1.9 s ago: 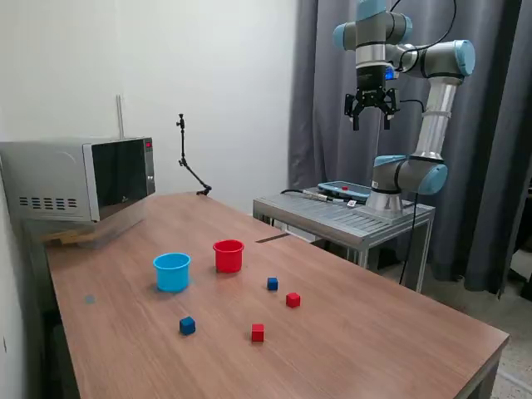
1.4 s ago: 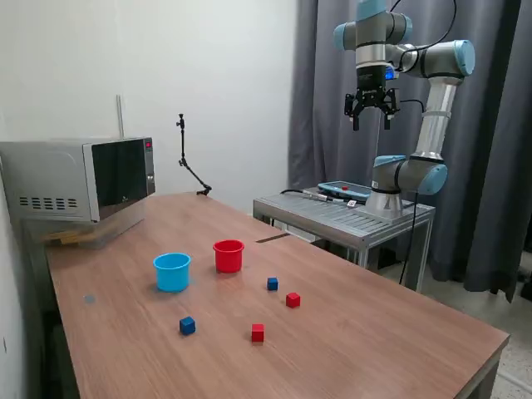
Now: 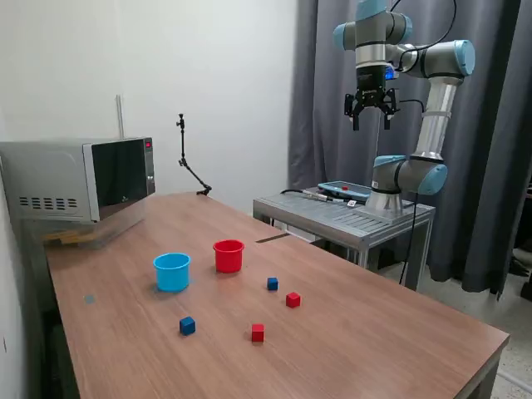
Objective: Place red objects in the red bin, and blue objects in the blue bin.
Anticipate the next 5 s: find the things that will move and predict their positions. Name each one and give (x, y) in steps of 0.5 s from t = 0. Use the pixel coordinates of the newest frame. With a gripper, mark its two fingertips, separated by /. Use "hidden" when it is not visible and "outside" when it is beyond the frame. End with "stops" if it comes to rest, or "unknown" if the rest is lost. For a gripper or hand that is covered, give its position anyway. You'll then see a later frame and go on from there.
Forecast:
gripper: (358, 130)/(386, 129) (354, 129)/(382, 128) (334, 120)/(361, 119) (292, 111)/(318, 109) (267, 115)/(298, 114) (259, 142)/(294, 140) (246, 186)/(271, 185) (233, 227)/(245, 233) (235, 257)/(245, 268) (252, 277)/(266, 287) (261, 289)/(275, 302)

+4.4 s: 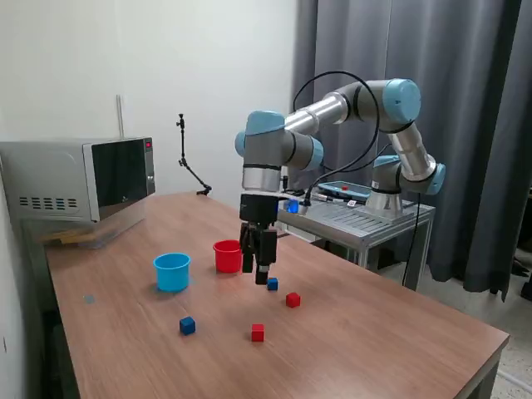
gripper: (249, 274)/(262, 284) (261, 286)/(274, 299) (261, 298)/(274, 313) (254, 301)/(264, 318) (251, 305)/(260, 326) (259, 311)/(270, 334) (262, 315)/(272, 340) (264, 317)/(269, 342) (264, 321)/(268, 345) (262, 337)/(262, 337) (257, 331)/(257, 331)

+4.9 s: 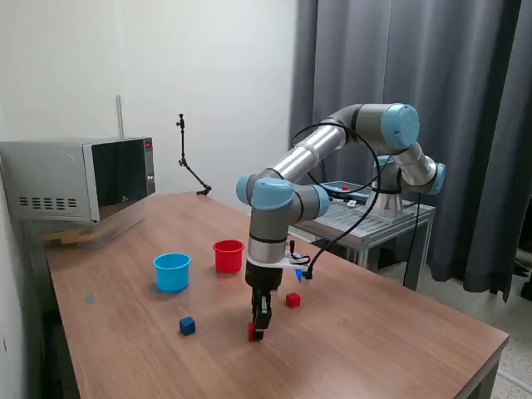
red cube: (254, 332) (249, 289) (245, 263) (241, 237) (238, 210) (238, 221) (237, 231) (233, 237) (228, 239) hidden hidden
gripper: (258, 334)/(258, 334) (253, 295)/(253, 295) (247, 249)/(247, 249) (243, 213)/(243, 213) (240, 213)/(240, 213) (242, 227)/(242, 227) (239, 234)/(239, 234) (235, 241)/(235, 241) (229, 241)/(229, 241) (227, 241)/(227, 241) (227, 232)/(226, 241)

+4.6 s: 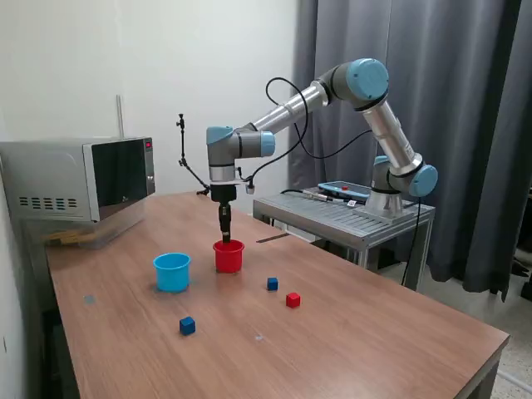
gripper: (227, 241)/(227, 241) (227, 232)/(226, 241) (246, 239)/(251, 250) (273, 249)/(286, 261) (283, 256)/(298, 268) (287, 271)/(303, 284) (289, 283)/(309, 296) (293, 290)/(317, 301) (294, 292)/(318, 303) (292, 294)/(315, 305) (289, 294)/(313, 305)

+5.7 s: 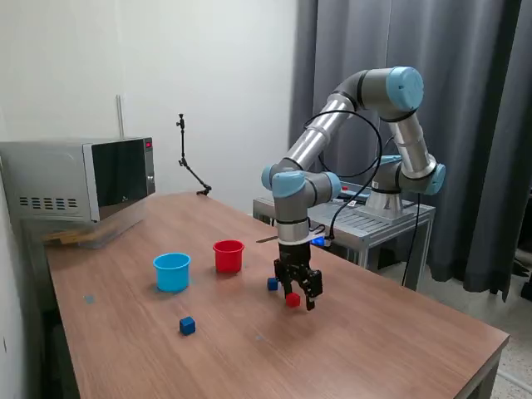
red cube: (293, 300) (294, 302) (268, 264) (250, 240) (238, 230) (237, 229) (229, 239) (228, 240) hidden hidden hidden
gripper: (288, 297)/(312, 308) (296, 306)/(296, 306) (268, 270)/(268, 270) (250, 242)/(250, 242) (238, 235)/(238, 235) (237, 234)/(237, 234) (229, 242)/(229, 242) (228, 243)/(228, 243) (225, 233)/(228, 242) (232, 218)/(235, 226) (241, 196)/(244, 203)

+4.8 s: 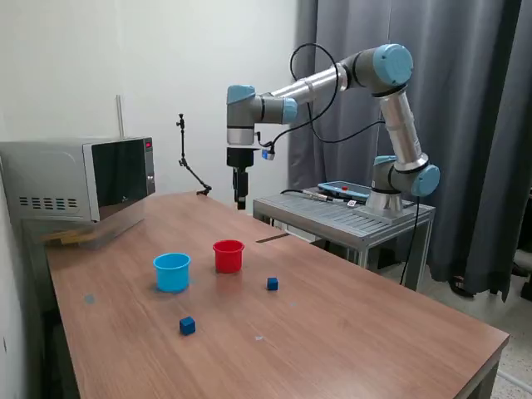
gripper: (238, 202)/(242, 209) (250, 196)/(253, 202) (266, 199)/(269, 206) (280, 209)/(286, 218) (281, 226)/(287, 237) (280, 243)/(285, 255) (280, 261)/(287, 273) (280, 269)/(288, 281) (277, 275)/(286, 288) (271, 279)/(280, 291) (269, 280)/(278, 293)

